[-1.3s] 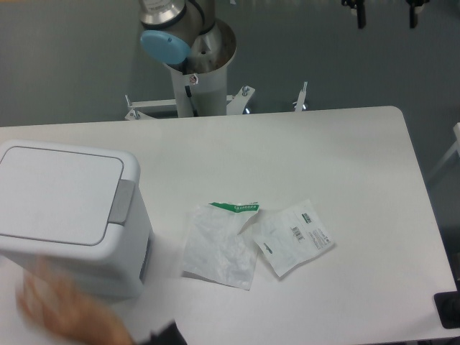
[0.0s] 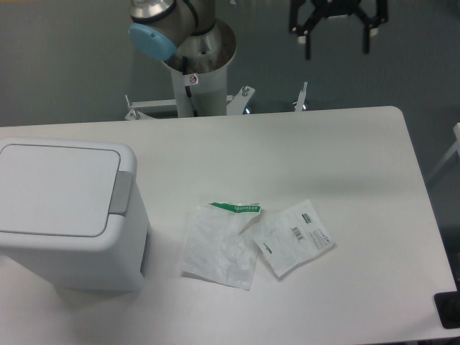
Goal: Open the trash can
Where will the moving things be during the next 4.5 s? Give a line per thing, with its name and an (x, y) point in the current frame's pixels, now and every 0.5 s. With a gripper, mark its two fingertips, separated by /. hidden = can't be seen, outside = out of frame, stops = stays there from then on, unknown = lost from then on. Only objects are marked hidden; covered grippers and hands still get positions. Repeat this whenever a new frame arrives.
white trash can lid: (55, 190) (55, 190) (55, 190) (55, 190) (55, 190) (55, 190) (55, 190) (38, 184) (17, 175) (3, 169)
gripper: (369, 46)/(315, 53) (297, 115)/(244, 117) (236, 173)/(182, 169) (194, 197)/(139, 192) (176, 201)/(122, 195) (176, 202)/(123, 195) stops

